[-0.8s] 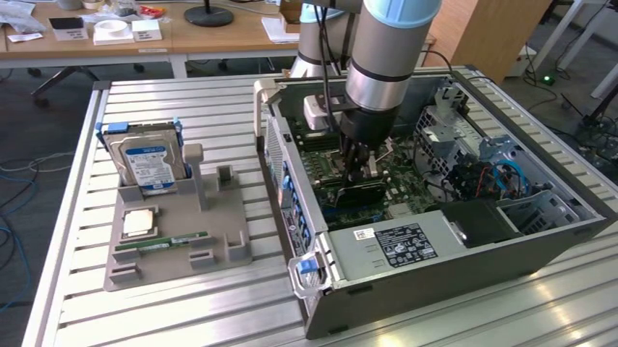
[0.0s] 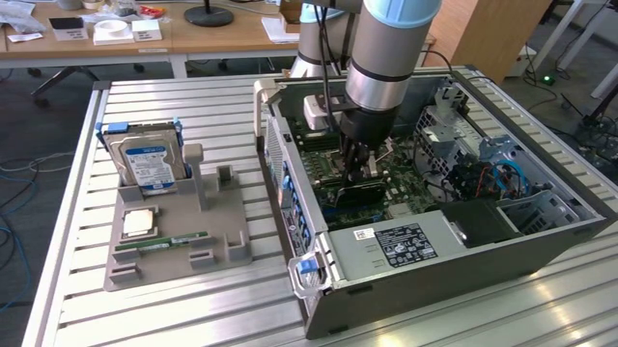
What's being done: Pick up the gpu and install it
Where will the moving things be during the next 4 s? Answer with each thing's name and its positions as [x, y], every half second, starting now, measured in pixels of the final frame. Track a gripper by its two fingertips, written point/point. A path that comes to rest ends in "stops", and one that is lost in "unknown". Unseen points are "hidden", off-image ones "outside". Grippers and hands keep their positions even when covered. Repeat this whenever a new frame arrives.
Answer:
gripper: [347, 184]/[347, 185] [348, 183]/[348, 183] [348, 182]/[349, 182] [349, 179]/[350, 180] [351, 176]/[351, 177] [352, 172]/[352, 172] [354, 166]/[354, 166] [355, 161]/[355, 161] [357, 156]/[357, 156]

